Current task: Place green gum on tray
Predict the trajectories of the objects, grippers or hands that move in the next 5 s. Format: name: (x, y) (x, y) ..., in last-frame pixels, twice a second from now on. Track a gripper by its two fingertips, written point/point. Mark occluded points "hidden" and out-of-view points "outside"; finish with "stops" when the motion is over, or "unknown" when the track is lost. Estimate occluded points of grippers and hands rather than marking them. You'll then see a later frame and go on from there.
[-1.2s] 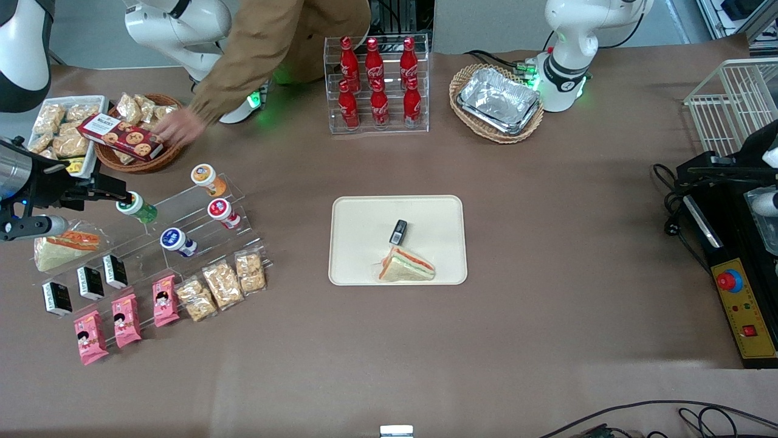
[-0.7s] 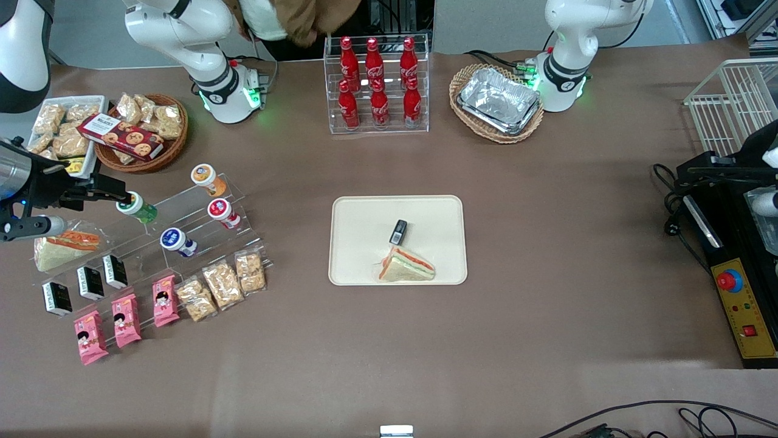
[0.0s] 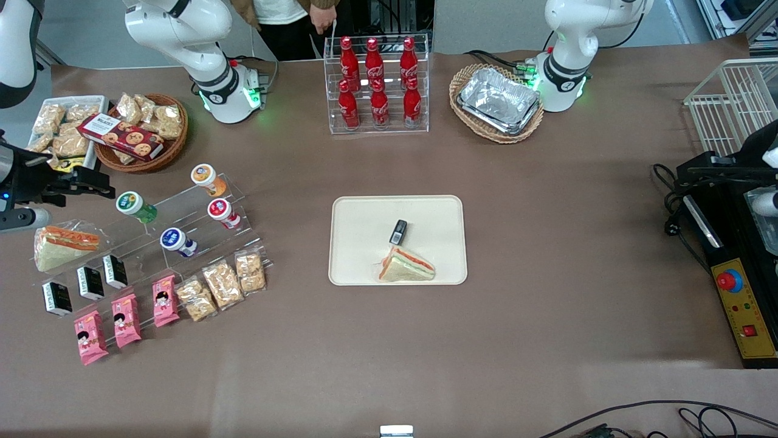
green gum bottle: (136, 207) (136, 207) (136, 207) (136, 207) (136, 207) (128, 206) (104, 197) (133, 185) (209, 183) (264, 189) hidden
gripper: (68, 201)/(113, 194) (54, 208)/(95, 196) (86, 203)/(123, 192) (109, 205)/(142, 195) (117, 206)/(146, 198) (120, 206)/(140, 200) (83, 194)/(107, 186) (108, 180)/(133, 173) (193, 168)/(218, 164) (279, 182)/(303, 182) (327, 206)/(349, 206)

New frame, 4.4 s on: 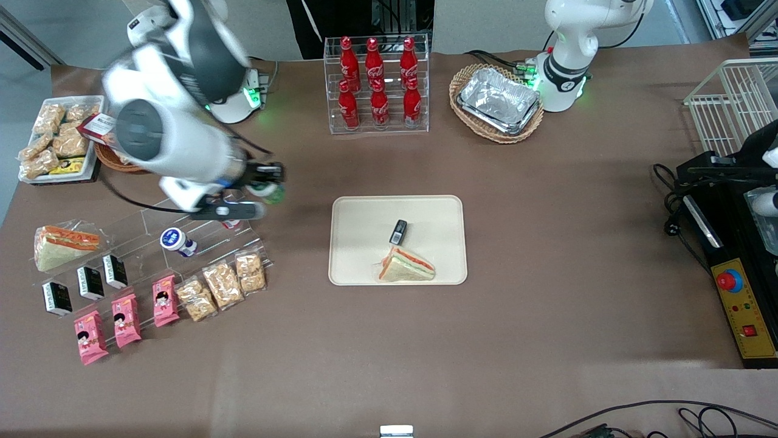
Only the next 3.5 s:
green gum bottle: (264, 189) hidden hidden hidden hidden (362, 217) stops
gripper: (254, 181)/(279, 180) (319, 198)/(341, 198) (344, 215)/(364, 215) (351, 215)/(371, 215) (354, 211)/(377, 210) (328, 211)/(360, 212) (238, 197)/(275, 198) (134, 186)/(175, 188)

